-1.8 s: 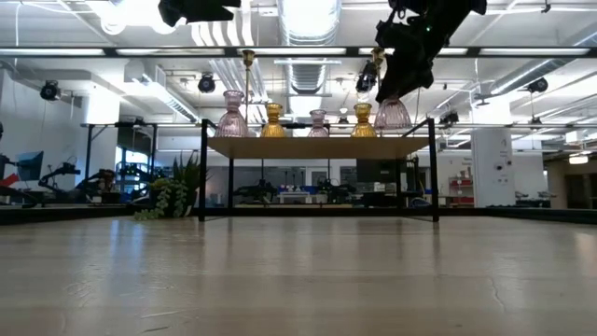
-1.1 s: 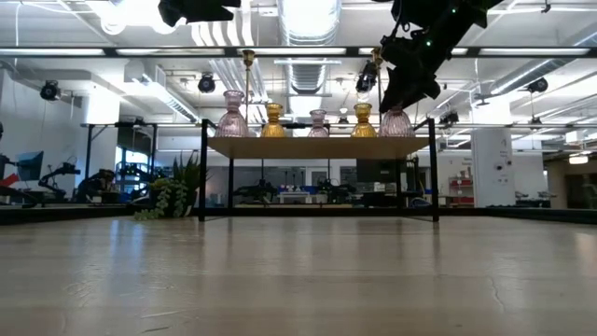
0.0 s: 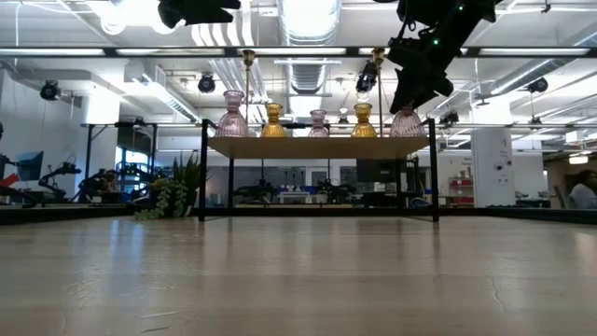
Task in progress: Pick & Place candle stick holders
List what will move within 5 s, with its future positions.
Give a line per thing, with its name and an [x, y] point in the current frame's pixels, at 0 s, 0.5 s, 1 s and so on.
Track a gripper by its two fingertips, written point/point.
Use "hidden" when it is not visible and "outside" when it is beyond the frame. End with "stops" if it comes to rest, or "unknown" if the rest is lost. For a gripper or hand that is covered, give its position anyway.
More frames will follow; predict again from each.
robot's left gripper: [230, 19]/[237, 5] [230, 19]/[237, 5] [230, 19]/[237, 5] [229, 20]/[236, 7] [229, 21]/[236, 8] [229, 22]/[236, 8] [229, 22]/[236, 8] [228, 20]/[234, 7] [195, 16]/[195, 2] outside outside
robot's right gripper: [394, 117]/[400, 119] [393, 117]/[400, 119] [392, 116]/[398, 118] [388, 114]/[394, 116] [387, 113]/[394, 116] [383, 111]/[392, 114] [380, 106]/[391, 110] [377, 78]/[387, 84] [406, 6]/[404, 13] [473, 45]/[472, 45] [455, 37]/[455, 37]

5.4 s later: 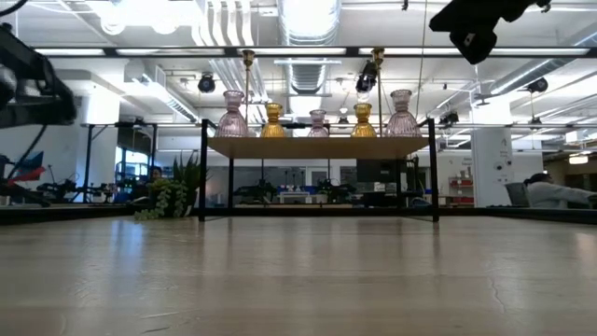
tall black candlestick holder: hidden hidden hidden hidden hidden hidden hidden hidden [314, 45] [317, 50] [319, 58]
robot's left gripper: outside outside outside outside outside outside outside outside [318, 13]/[318, 11] [322, 35]/[323, 34] [323, 45]/[324, 44]
robot's right gripper: [431, 29]/[431, 29] [410, 3]/[410, 3] [406, 2]/[406, 2] outside outside [402, 13]/[402, 13] [423, 47]/[423, 47] [425, 43]/[425, 43] [428, 49]/[428, 49] [440, 59]/[440, 59] [440, 58]/[440, 58]

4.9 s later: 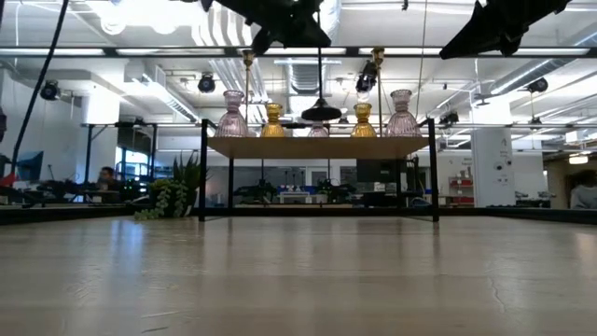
tall black candlestick holder: [320, 56] [318, 67] [317, 76] [319, 78] stops
robot's left gripper: [324, 41]/[325, 40] [321, 61]/[322, 61] [322, 70]/[323, 70] [322, 75]/[323, 74] [325, 75]/[326, 75] [323, 78]/[325, 77] [320, 80]/[327, 75] [312, 77]/[324, 68] [287, 56]/[296, 44] [257, 9]/outside [243, 11]/outside

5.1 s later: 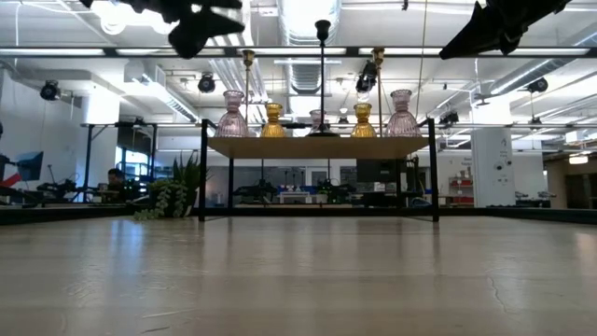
robot's left gripper: [240, 24]/[237, 3] [199, 35]/[186, 15] [147, 55]/[126, 38] [139, 78]/[117, 64] stops
robot's right gripper: [440, 58]/[440, 58] [440, 58]/[440, 58] [440, 58]/[440, 58] [440, 58]/[440, 58] [440, 58]/[440, 58] [436, 50]/[436, 50] [436, 58]/[436, 58] [457, 87]/[457, 87] [471, 84]/[471, 85] [470, 90]/[470, 90] [470, 91]/[470, 91]

